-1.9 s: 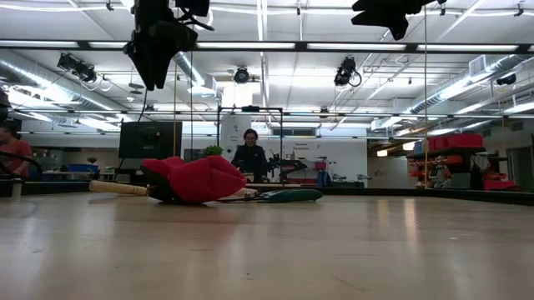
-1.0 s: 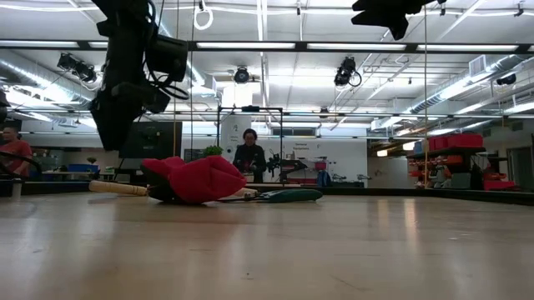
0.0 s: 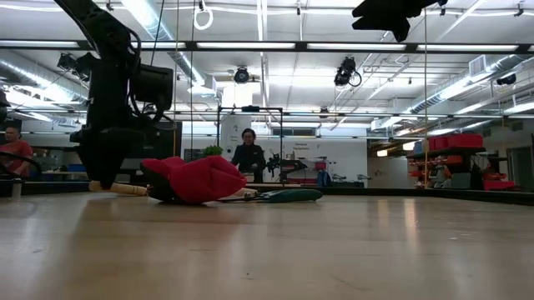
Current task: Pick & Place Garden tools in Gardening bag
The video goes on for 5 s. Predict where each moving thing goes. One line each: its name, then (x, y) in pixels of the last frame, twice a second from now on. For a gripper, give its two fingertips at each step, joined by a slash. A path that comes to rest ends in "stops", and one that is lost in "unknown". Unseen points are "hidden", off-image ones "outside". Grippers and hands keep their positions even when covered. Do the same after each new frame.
wooden-handled garden trowel: (132, 190) (132, 190) (131, 190) (131, 190) (130, 190) (132, 188) (141, 178) (195, 133) (221, 96) (238, 79) (255, 62)
robot's left gripper: (97, 185)/(107, 188) (96, 191)/(106, 195) (97, 191)/(105, 194) (99, 192)/(103, 194) (100, 193)/(103, 194) (100, 193)/(103, 194) (116, 181)/(119, 181) (171, 140)/(175, 139) (203, 106)/(207, 103) (220, 94)/(224, 91) (253, 61)/(257, 55)

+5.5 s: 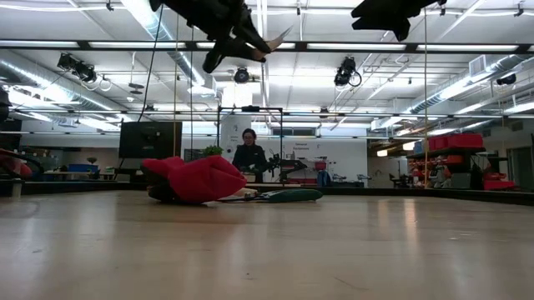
wooden-handled garden trowel: (272, 45) (277, 37) (281, 31) (283, 28) (284, 27) (287, 24) (294, 21) (296, 15) (300, 10) stops
robot's left gripper: (265, 58)/(269, 52) (273, 50)/(276, 44) (273, 50)/(277, 43) (277, 43)/(280, 35) (278, 40)/(281, 31) (285, 26)/(288, 17) (295, 28)/(298, 18) (298, 21)/(300, 11) (300, 15)/(302, 5) stops
robot's right gripper: (352, 17)/(354, 27) (352, 17)/(354, 27) (352, 17)/(354, 26) (351, 13)/(351, 20) (351, 14)/(350, 17) (347, 6)/outside (330, 24)/(327, 6) (317, 21)/(314, 1) (314, 21)/outside (311, 29)/(307, 6) (306, 27)/(302, 4)

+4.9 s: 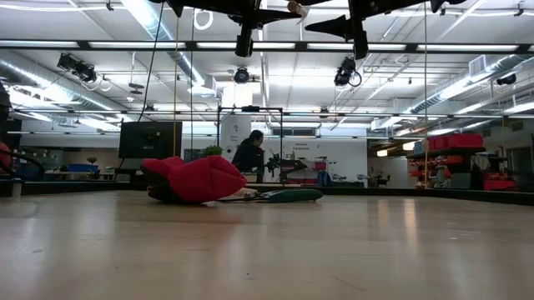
wooden-handled garden trowel: (299, 8) (298, 10) (298, 11) (298, 11) (298, 13) (299, 13) (300, 13) (304, 17) (304, 25) (301, 33) (301, 32)
robot's left gripper: (300, 14)/(302, 3) (300, 14)/(302, 3) (300, 14)/(302, 3) (300, 15)/(302, 5) (300, 15)/(302, 4) (299, 19)/(303, 2) (297, 25)/outside (275, 3)/outside outside outside outside
robot's right gripper: (306, 30)/(303, 7) (298, 32)/(295, 8) (294, 33)/(291, 10) (293, 29)/(291, 13) (293, 23)/(292, 14) (293, 22)/(292, 14) (292, 20)/(292, 11) (296, 20)/(295, 13) (295, 19)/(296, 13) (291, 11)/(293, 9) (288, 9)/(289, 11)

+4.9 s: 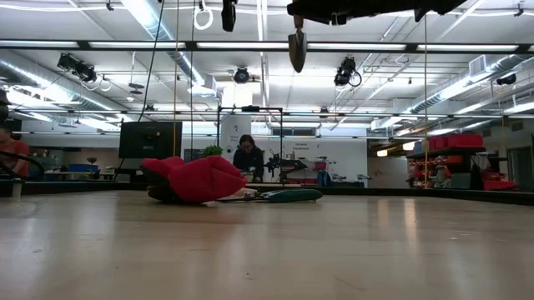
wooden-handled garden trowel: (298, 37) (311, 16) hidden hidden hidden hidden hidden hidden hidden hidden hidden
robot's right gripper: (288, 11)/(289, 12) outside outside outside outside outside outside stops

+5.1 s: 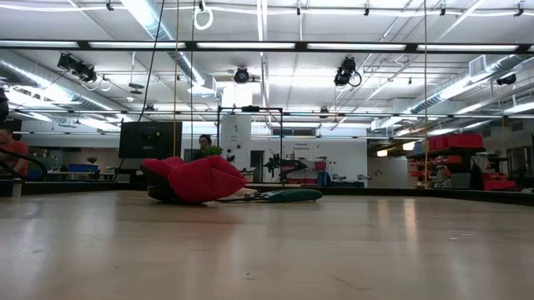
robot's right gripper: outside outside outside outside outside outside outside outside (374, 4)/(358, 30) (361, 24)/(351, 44) (363, 29)/(354, 50)

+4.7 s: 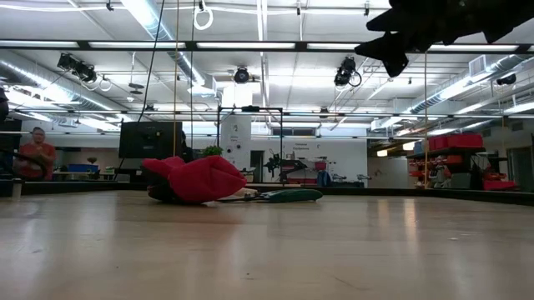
robot's left gripper: outside outside outside outside (243, 28)/(247, 15) (253, 90)/(262, 79) (268, 132)/(277, 125) (279, 153)/(289, 149) (278, 174)/(288, 171) (279, 192)/(290, 191) (277, 198)/(287, 198)
robot's right gripper: (364, 31)/(354, 52) (360, 18)/(351, 40) outside/(338, 9) outside/(339, 13) (339, 3)/(339, 22) (338, 3)/(339, 23) (338, 7)/(340, 26) (341, 1)/(341, 22) outside/(356, 10) outside/(357, 12) outside/(358, 14)

